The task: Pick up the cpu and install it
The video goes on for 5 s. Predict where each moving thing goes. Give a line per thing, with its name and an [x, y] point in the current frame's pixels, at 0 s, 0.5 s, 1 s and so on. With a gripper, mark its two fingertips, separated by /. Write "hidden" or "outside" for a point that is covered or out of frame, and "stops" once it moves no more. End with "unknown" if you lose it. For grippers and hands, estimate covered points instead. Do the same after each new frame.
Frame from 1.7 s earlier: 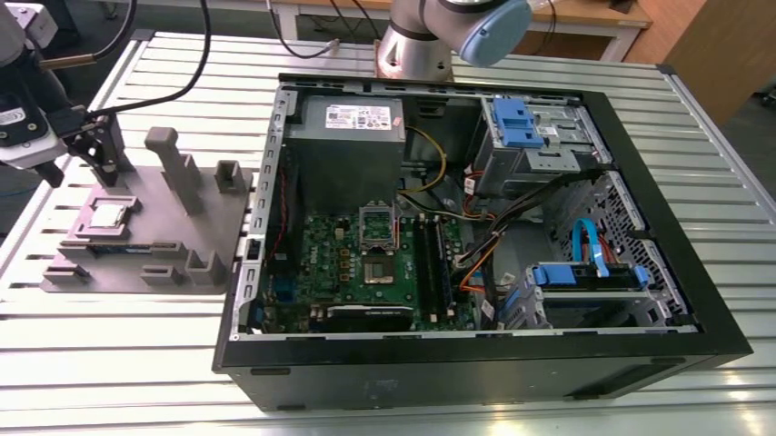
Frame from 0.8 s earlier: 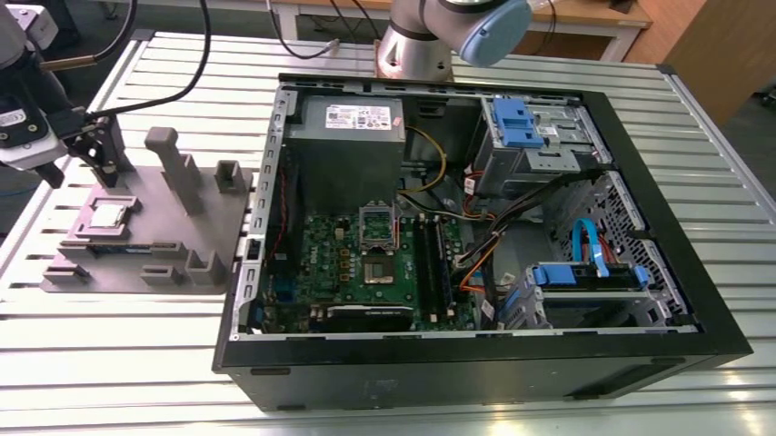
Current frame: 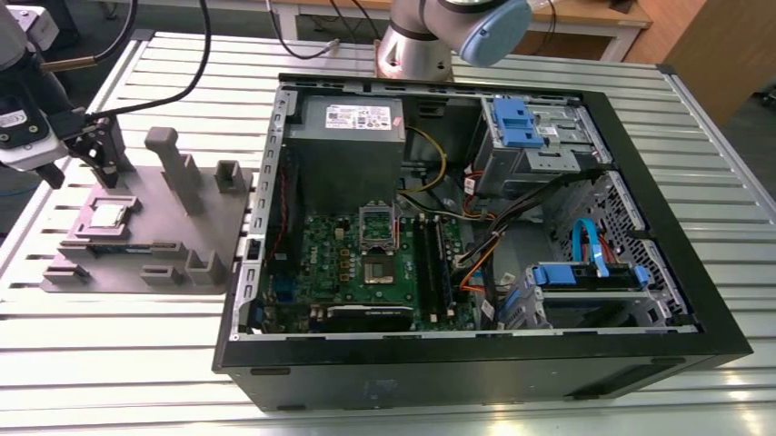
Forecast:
gripper: [120, 192]/[72, 193] [120, 192]/[72, 193] [121, 194]/[74, 196] [122, 198]/[76, 200] [124, 200]/[77, 202] [125, 200]/[79, 202] [126, 201]/[80, 203] [127, 201]/[81, 203] [129, 203]/[83, 205] [131, 207]/[86, 209] [132, 209]/[88, 211]

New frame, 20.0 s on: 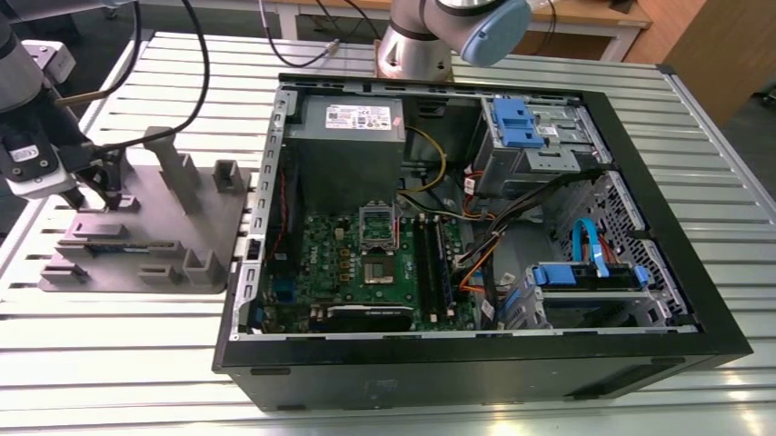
silver CPU chip: [93, 200] [92, 199] [92, 197] [91, 196] [90, 195] [88, 193] [86, 191] [84, 190] [82, 188] [80, 185] [78, 182]
gripper: [122, 212]/[91, 213] [121, 211]/[91, 211] [120, 210]/[90, 210] [119, 209]/[88, 209] [118, 208]/[87, 208] [117, 207]/[86, 207] [116, 205]/[85, 205] [115, 203]/[83, 203] [113, 200]/[81, 200] [111, 198]/[78, 198] [109, 195]/[76, 195]

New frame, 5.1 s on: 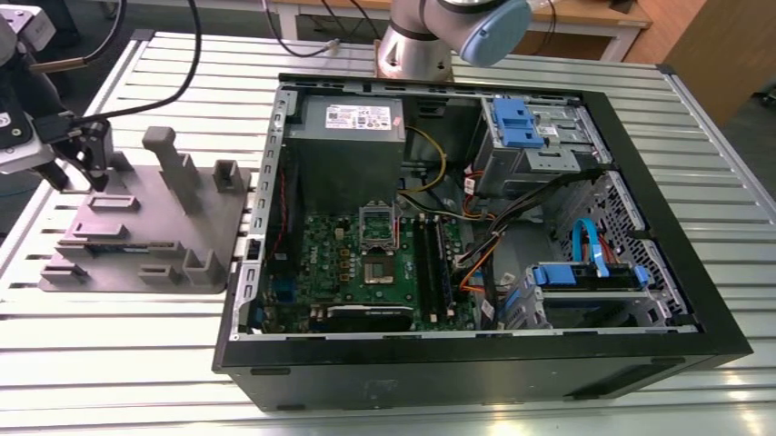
silver CPU chip: [78, 182] [76, 179] [74, 177] [72, 174] [70, 173] [69, 171] [67, 168] [64, 166] [62, 162] [59, 160] [57, 157]
gripper: [108, 195]/[76, 195] [106, 192]/[73, 192] [104, 190]/[71, 190] [103, 188]/[70, 188] [101, 186]/[68, 186] [100, 184]/[66, 184] [98, 182]/[64, 182] [96, 180]/[62, 180] [94, 177]/[60, 177] [92, 174]/[57, 174] [89, 171]/[54, 171]

